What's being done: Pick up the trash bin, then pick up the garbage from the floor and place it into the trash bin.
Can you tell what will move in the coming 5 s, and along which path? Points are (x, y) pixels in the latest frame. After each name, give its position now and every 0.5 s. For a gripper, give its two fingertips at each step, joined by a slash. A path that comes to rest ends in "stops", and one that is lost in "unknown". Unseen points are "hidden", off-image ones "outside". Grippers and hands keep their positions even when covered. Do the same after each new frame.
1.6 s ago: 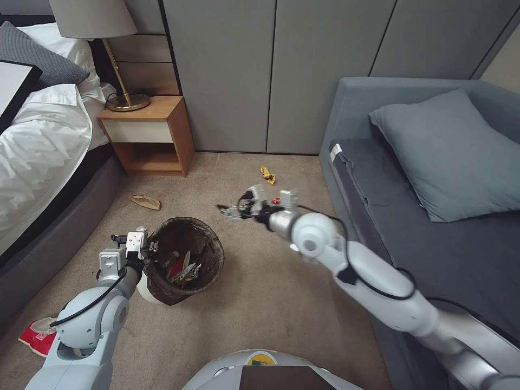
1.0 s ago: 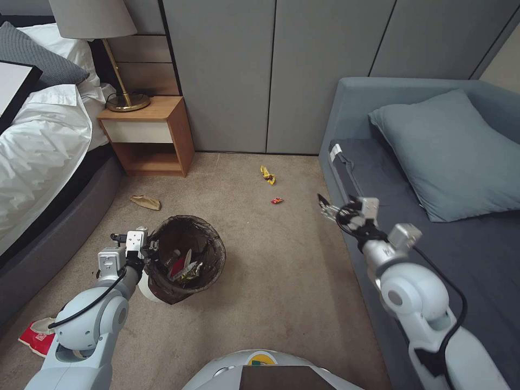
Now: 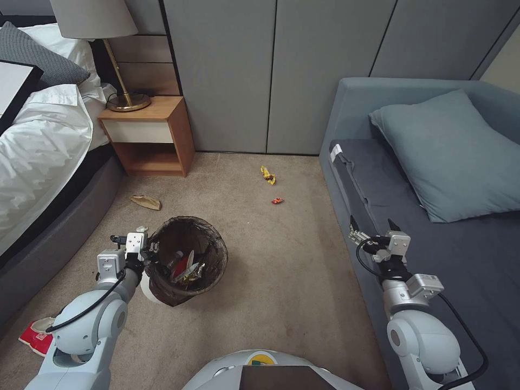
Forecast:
trash bin with dark liner: (185, 261) (184, 260) (185, 257) (189, 250) (189, 251) (189, 252) (188, 251) (188, 251) (187, 252) stops
small red wrapper: (277, 201) (277, 201) (277, 203) (278, 207) (279, 213) (280, 227) (283, 242) (285, 258) (287, 270) stops
yellow snack wrapper: (268, 175) (268, 175) (268, 176) (268, 180) (268, 185) (270, 195) (271, 207) (273, 218) (274, 227) stops
robot's left gripper: (157, 233)/(160, 233) (158, 233)/(160, 233) (157, 228)/(160, 228) (158, 221)/(161, 221) (160, 222)/(162, 222) (159, 222)/(162, 222) (158, 222)/(161, 222) (158, 222)/(161, 222) (158, 222)/(161, 223) (156, 224)/(159, 224) (155, 227)/(158, 227)
robot's right gripper: (389, 221)/(353, 217) (389, 221)/(353, 216) (388, 220)/(353, 215) (385, 221)/(350, 217) (385, 221)/(350, 217) (384, 221)/(349, 216) (381, 222)/(346, 218) (380, 222)/(346, 218) (373, 221)/(339, 218) (334, 218)/(306, 218) (318, 226)/(294, 227)

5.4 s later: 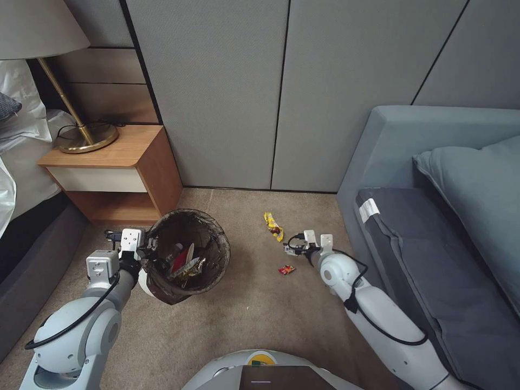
small red wrapper: (287, 270) (287, 270) (287, 270) (287, 270) (287, 270) (287, 270) (287, 270) (287, 270) (286, 268) (286, 268) (293, 254)
robot's right gripper: (307, 241)/(284, 242) (296, 256)/(274, 257) (296, 265)/(274, 265) (299, 269)/(277, 270) (298, 271)/(277, 272) (299, 270)/(277, 271) (298, 276)/(276, 277) (294, 286)/(278, 287) (290, 284)/(282, 285) (287, 278)/(287, 278) (293, 263)/(293, 263)

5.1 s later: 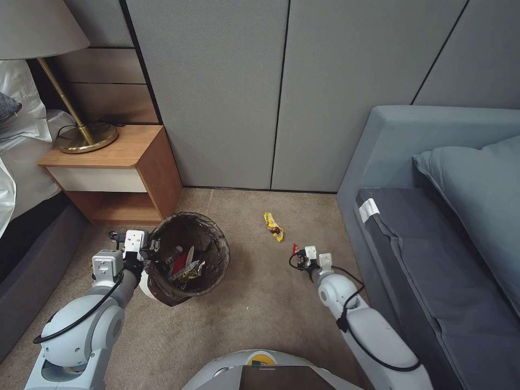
small red wrapper: (296, 250) (295, 227) (269, 204) (230, 201) (189, 216) (176, 239) (180, 245) (178, 250) (173, 266) stops
robot's right gripper: (297, 257)/(297, 258) (297, 230)/(296, 230) (272, 209)/(272, 209) (237, 206)/(237, 206) (190, 227)/(190, 227) (178, 251)/(178, 251) (186, 252)/(186, 252) (183, 251)/(180, 253) (179, 239)/(159, 252) (199, 223)/(171, 238) (292, 197)/(265, 202)

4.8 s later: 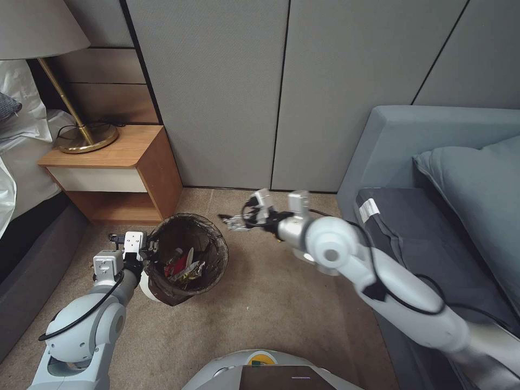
robot's right gripper: (245, 206)/(219, 217) (346, 203)/(317, 201) (388, 237)/(354, 227) (393, 231)/(358, 221) (390, 230)/(356, 220) (379, 218)/(346, 210) (342, 191)/(314, 190) (319, 190)/(295, 190) (307, 206)/(286, 207) (290, 216)/(269, 217) (292, 219)/(272, 221)

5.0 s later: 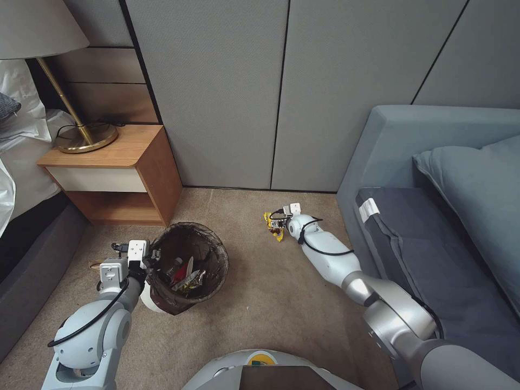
yellow snack wrapper: (274, 227) (274, 227) (274, 227) (274, 227) (273, 227) (273, 226) (273, 220) (272, 212) (271, 203) (252, 200) (227, 208)
robot's right gripper: (292, 219)/(272, 221) (288, 213)/(268, 216) (277, 217)/(258, 221) (280, 228)/(260, 232) (280, 227)/(267, 230) (276, 229)/(273, 230) (275, 228)/(275, 228) (274, 215)/(274, 215) (274, 211)/(274, 211) (255, 212)/(255, 212) (233, 222)/(233, 223)

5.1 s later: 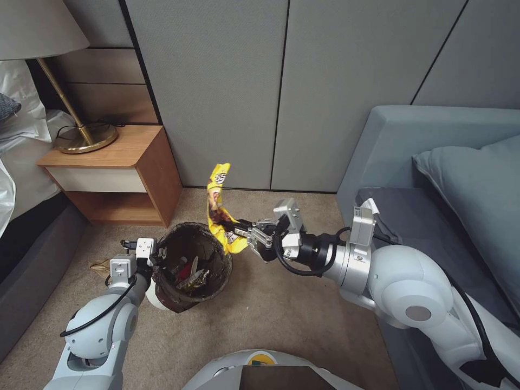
yellow snack wrapper: (223, 210) (197, 218) (196, 231) (190, 240) (183, 247) (175, 253) (177, 261) (179, 269) (178, 267) stops
robot's right gripper: (228, 227)/(228, 227) (202, 231)/(202, 232) (198, 243)/(197, 243) (199, 257)/(199, 257) (177, 265)/(177, 265) (176, 263)/(170, 268) (189, 255)/(170, 269) (227, 217)/(202, 230) (308, 192)/(280, 194) (384, 216)/(350, 208) (391, 214)/(354, 207)

